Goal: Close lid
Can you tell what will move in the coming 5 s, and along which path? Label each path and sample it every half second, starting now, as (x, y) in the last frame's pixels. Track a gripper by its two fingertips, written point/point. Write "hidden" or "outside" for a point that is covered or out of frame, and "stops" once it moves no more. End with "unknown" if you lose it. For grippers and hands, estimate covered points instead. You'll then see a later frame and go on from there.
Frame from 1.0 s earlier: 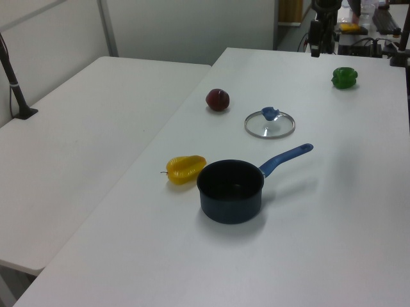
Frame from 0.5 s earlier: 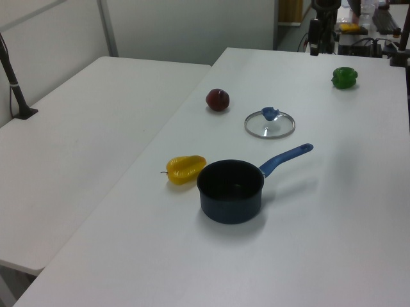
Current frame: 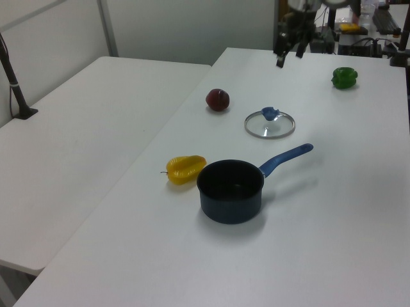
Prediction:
glass lid with blue knob: (270, 123) (270, 123) (270, 123) (270, 123) (271, 123) (270, 121) (266, 116) (259, 110) (248, 125) (241, 153) (235, 167)
gripper: (298, 58)/(281, 67) (281, 94)/(264, 102) (281, 107)/(264, 116) (280, 109)/(265, 119) (277, 111)/(265, 119) (276, 112)/(265, 118) (275, 102)/(265, 108) (264, 95)/(254, 102) (249, 109)/(241, 119) (245, 138)/(240, 151) (237, 150)/(231, 162)

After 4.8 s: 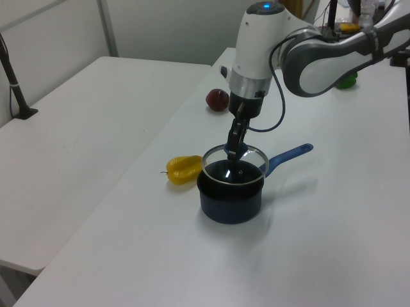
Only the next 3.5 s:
glass lid with blue knob: (235, 164) (236, 172) (233, 174) (230, 177) stops
gripper: (237, 147)/(232, 160) (237, 156)/(232, 169) (236, 158)/(231, 171) (232, 160)/(226, 173) (232, 161)/(227, 174) (233, 154)/(225, 174) (230, 123)/(219, 140) (265, 64)/(253, 78)

